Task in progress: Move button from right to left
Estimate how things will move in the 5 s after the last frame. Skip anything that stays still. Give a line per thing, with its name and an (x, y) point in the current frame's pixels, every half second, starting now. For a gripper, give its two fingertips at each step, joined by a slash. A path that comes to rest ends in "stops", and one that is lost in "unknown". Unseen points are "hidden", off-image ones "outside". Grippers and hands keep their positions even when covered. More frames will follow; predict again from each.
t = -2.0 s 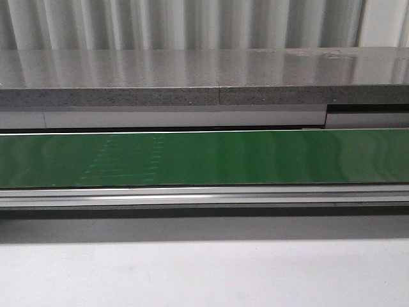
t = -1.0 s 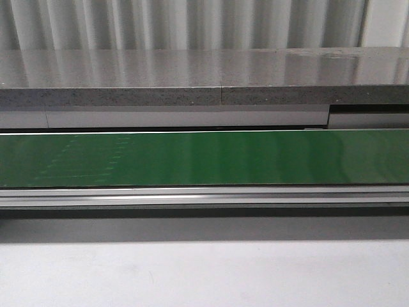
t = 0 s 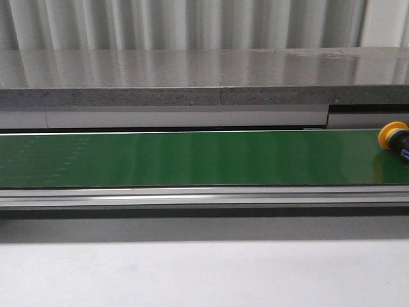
yellow push button switch: (403, 145) (386, 148) (367, 150) (344, 150) (320, 151) (295, 151) (273, 151) (251, 151) (231, 152) (207, 152) (183, 152)
robot's left gripper: outside outside outside outside outside outside outside outside outside outside/(31, 87) (91, 103)/(136, 101)

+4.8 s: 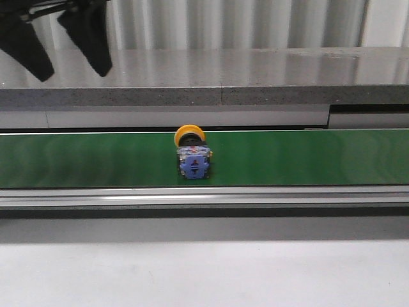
yellow push button switch: (193, 152) (168, 152) (143, 152) (139, 153) (66, 93) hidden hidden hidden hidden hidden hidden
robot's left gripper: (53, 101)/(100, 98) (127, 126)/(174, 120) (132, 178)/(179, 174) (136, 191)/(165, 190) (65, 131)/(94, 132) outside outside outside outside outside outside

